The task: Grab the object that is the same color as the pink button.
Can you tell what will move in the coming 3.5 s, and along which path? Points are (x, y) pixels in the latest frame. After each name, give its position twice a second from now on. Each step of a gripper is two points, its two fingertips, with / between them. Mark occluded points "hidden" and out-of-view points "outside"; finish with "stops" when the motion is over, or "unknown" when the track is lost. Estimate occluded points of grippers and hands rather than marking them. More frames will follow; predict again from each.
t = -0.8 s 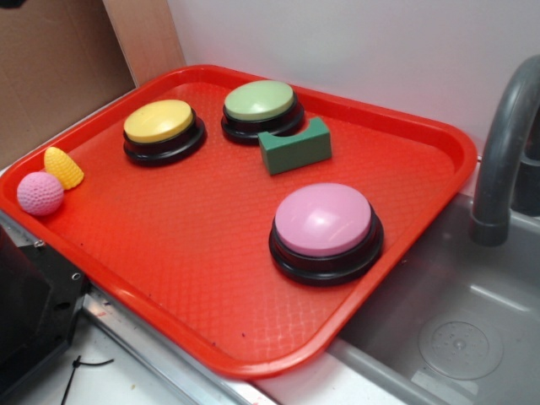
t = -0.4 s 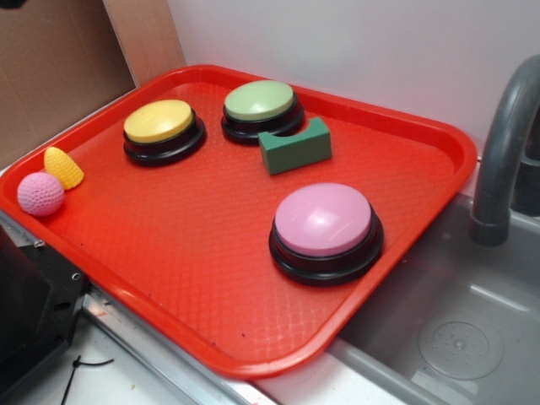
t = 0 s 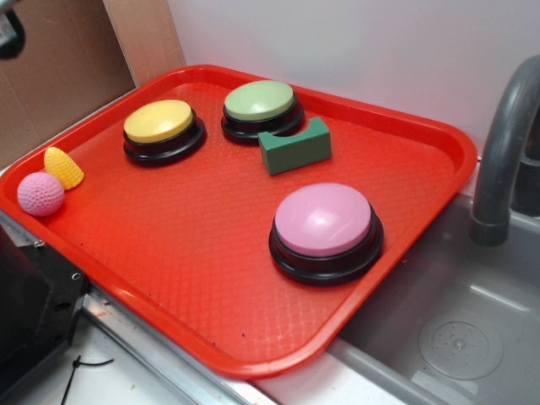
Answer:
pink dimpled ball: (40, 194) (40, 194) (40, 194) (40, 194) (40, 193) (40, 184) (44, 140) (49, 96)
robot's right gripper: outside/(10, 47) outside/(32, 107) outside/(48, 155) outside/(66, 183) (17, 191)/(79, 196) (22, 190)/(65, 193) (38, 157)/(72, 163) (68, 96)/(93, 106)

